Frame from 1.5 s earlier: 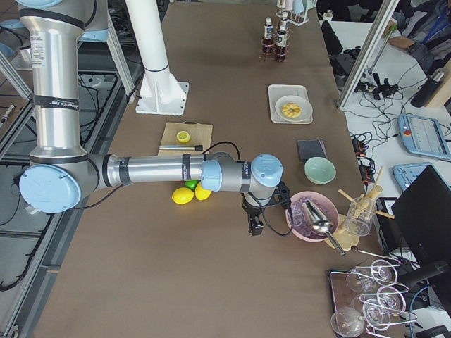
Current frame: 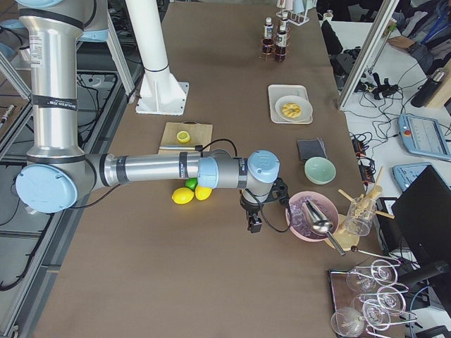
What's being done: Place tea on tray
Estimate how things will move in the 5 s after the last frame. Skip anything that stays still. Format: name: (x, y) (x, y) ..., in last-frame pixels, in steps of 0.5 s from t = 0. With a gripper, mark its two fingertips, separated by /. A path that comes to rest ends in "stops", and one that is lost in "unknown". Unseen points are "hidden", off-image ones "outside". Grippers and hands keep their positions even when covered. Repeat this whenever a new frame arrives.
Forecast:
robot's left gripper: outside outside outside outside (251, 6)/(249, 11) (258, 13)/(256, 18) (265, 13)/(262, 19) (266, 19)/(263, 25) (267, 22)/(265, 28) (266, 23)/(264, 28) (267, 22)/(266, 25)

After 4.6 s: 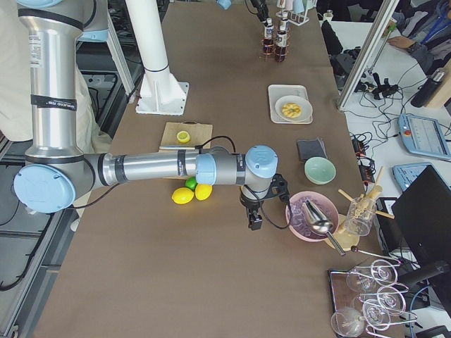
dark tea bottle with white label: (268, 37) (269, 34) (270, 29) (268, 26) (266, 24) (263, 22) (257, 37) (251, 51) (246, 63) (240, 75) (238, 80)
robot's left gripper: (266, 24)/(265, 28) (268, 21)/(267, 24) (269, 15)/(268, 17) outside outside (262, 2)/(261, 3) (257, 22)/(256, 24) (247, 41)/(245, 43) (244, 54)/(243, 57) (239, 63)/(238, 66) (237, 68)/(236, 71)

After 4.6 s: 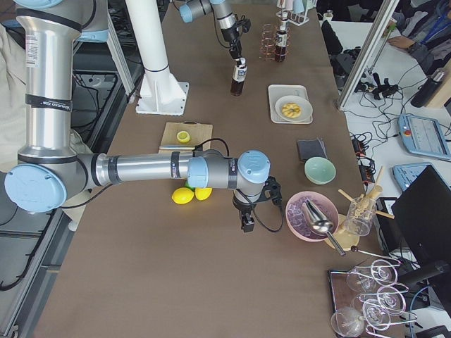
dark tea bottle with white label: (239, 78) (238, 81) (236, 84) (235, 86) stops
robot's left gripper: (238, 64)/(237, 67) (236, 70)/(235, 73) (236, 71)/(234, 74) (236, 72)/(234, 76) (236, 66)/(232, 74) (244, 45)/(242, 52) (251, 23)/(248, 30) (252, 18)/(250, 24) (254, 14)/(252, 20) stops
robot's right gripper: (237, 204)/(244, 227) (237, 204)/(244, 227) (237, 204)/(244, 228) (237, 204)/(244, 228) (243, 195)/(249, 218) (257, 146)/(261, 167) (248, 99)/(248, 116) (239, 71)/(239, 84) (235, 62)/(235, 74) (235, 64)/(235, 73) (234, 67)/(235, 75)

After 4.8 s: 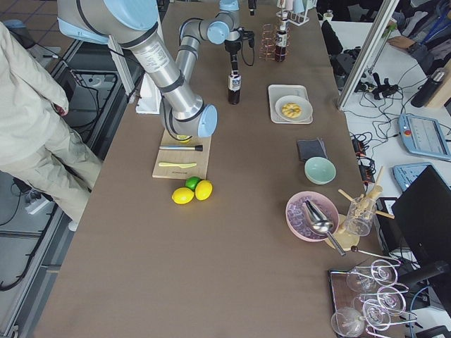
dark tea bottle with white label: (234, 87) (234, 87) (234, 87) (254, 78) (277, 68) (288, 73) (289, 75) (290, 78) stops
robot's left gripper: (252, 12)/(250, 17) (252, 12)/(250, 18) (252, 13)/(250, 18) (250, 11)/(248, 15) (240, 4)/(239, 8) outside/(238, 3) outside/(238, 2) outside/(238, 2) outside/(239, 1) outside outside
robot's right gripper: (235, 66)/(235, 75) (234, 69)/(235, 76) (235, 71)/(235, 74) (249, 58)/(250, 61) (277, 48)/(278, 51) (290, 56)/(291, 60) (291, 61)/(292, 64) (293, 57)/(294, 65) (300, 54)/(302, 66) (299, 99)/(303, 114) (277, 164)/(284, 183)

